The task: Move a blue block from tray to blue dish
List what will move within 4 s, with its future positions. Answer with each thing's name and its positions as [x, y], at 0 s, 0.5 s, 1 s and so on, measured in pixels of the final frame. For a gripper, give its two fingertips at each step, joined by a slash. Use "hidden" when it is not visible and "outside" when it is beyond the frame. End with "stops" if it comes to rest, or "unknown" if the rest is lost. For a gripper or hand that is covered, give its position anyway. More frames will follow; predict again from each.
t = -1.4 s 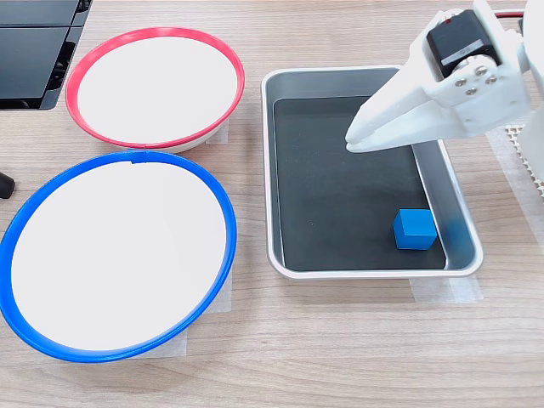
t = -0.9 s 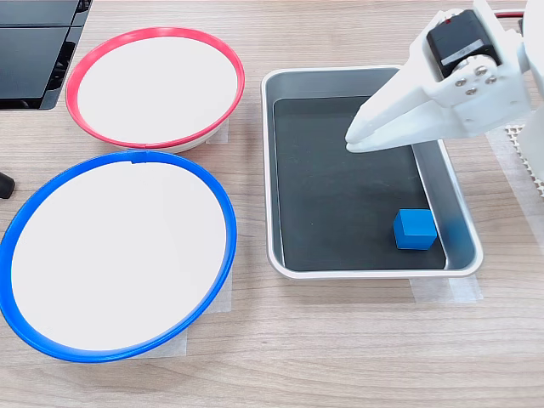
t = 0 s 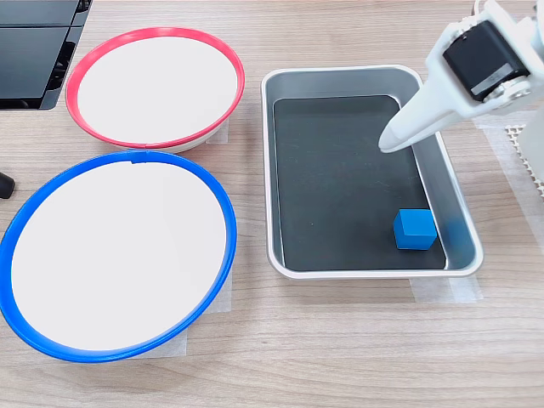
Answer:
blue block: [415, 229] [415, 229] [411, 216] [247, 188] [204, 217] [161, 246] [118, 275] stops
white robot gripper: [381, 148]/[383, 150] [416, 220]/[411, 168] [406, 235]/[402, 195] [224, 199]/[249, 176] [258, 181]/[275, 169] [293, 163]/[302, 161] [327, 145]/[328, 154] [340, 145]/[341, 154] [348, 145]/[349, 155]

